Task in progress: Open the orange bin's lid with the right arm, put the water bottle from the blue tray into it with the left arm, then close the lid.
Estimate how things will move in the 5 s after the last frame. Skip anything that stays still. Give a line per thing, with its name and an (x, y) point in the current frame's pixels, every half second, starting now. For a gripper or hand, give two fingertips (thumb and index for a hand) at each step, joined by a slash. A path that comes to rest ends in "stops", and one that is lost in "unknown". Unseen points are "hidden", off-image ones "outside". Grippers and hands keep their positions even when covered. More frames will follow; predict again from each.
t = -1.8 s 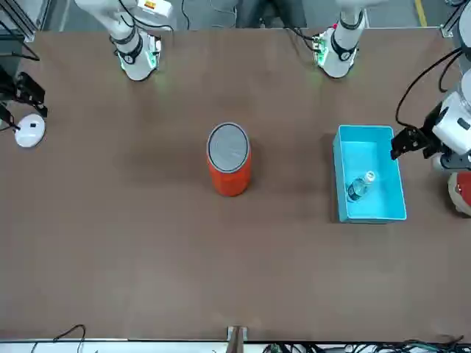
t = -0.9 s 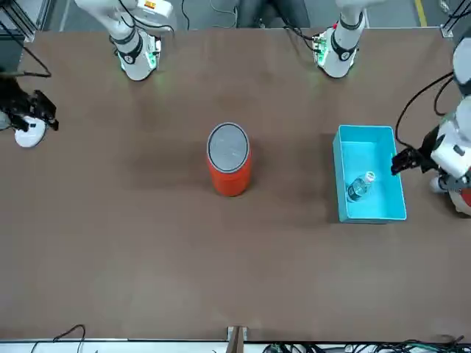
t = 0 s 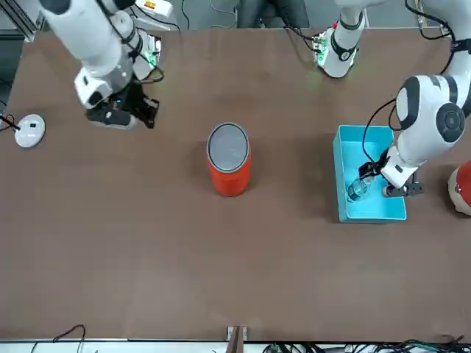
clear water bottle: (360, 187) (360, 187) (360, 187) (363, 188) (371, 188) (375, 186) (367, 180) (345, 171) (311, 162) (283, 155) (258, 148)
left gripper: (150, 129)/(154, 123) (195, 125)/(199, 120) (228, 128)/(233, 123) (240, 139)/(245, 135) (243, 147)/(248, 142) (242, 148)/(247, 144) (236, 145)/(241, 140) (213, 141)/(218, 136) (175, 141)/(180, 135) (145, 143)/(151, 137) (122, 146)/(128, 139)
right gripper: (364, 181)/(360, 174) (364, 182)/(359, 175) (366, 183)/(360, 176) (371, 183)/(365, 177) (380, 181)/(373, 175) (383, 180)/(377, 174) (375, 173)/(369, 167) (353, 163)/(346, 157) (316, 153)/(310, 148) (287, 146)/(280, 142) (262, 138)/(255, 136)

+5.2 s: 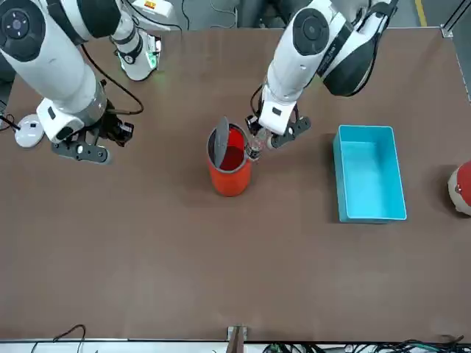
clear water bottle: (255, 145) (242, 142) hidden hidden hidden hidden hidden hidden hidden hidden hidden
left gripper: (122, 146)/(128, 139) (122, 146)/(128, 139) (122, 146)/(128, 139) (122, 146)/(128, 139) (153, 145)/(159, 138) (206, 138)/(211, 133) (226, 143)/(231, 137) (232, 145)/(237, 140) (238, 148)/(243, 143) (227, 146)/(232, 141) (205, 140)/(210, 135)
right gripper: (259, 135)/(252, 132) (245, 131)/(238, 129) (238, 133)/(231, 131) (236, 138)/(229, 135) (263, 164)/(257, 156) (313, 190)/(308, 180) (361, 201)/(357, 192) (370, 185)/(367, 176) (379, 169)/(377, 160) (384, 163)/(382, 154) (385, 164)/(383, 156)
hand on the left: outside outside outside outside outside outside (256, 5)/(250, 8) (257, 13)/(251, 17) (258, 22)/(252, 26) (262, 26)/(256, 29) (266, 25)/(262, 29)
hand on the right: outside outside outside outside outside outside outside outside (290, 10)/(292, 15) (287, 14)/(289, 19) (282, 20)/(284, 24)

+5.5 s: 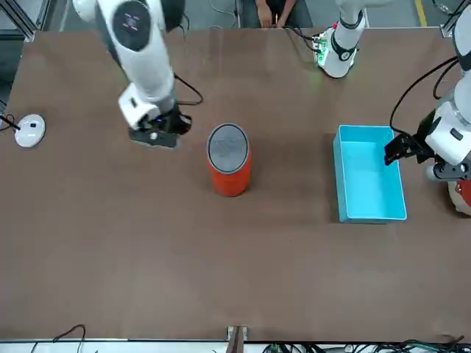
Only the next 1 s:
left gripper: (183, 134)/(188, 129) (131, 139)/(135, 133) (80, 145)/(82, 137)

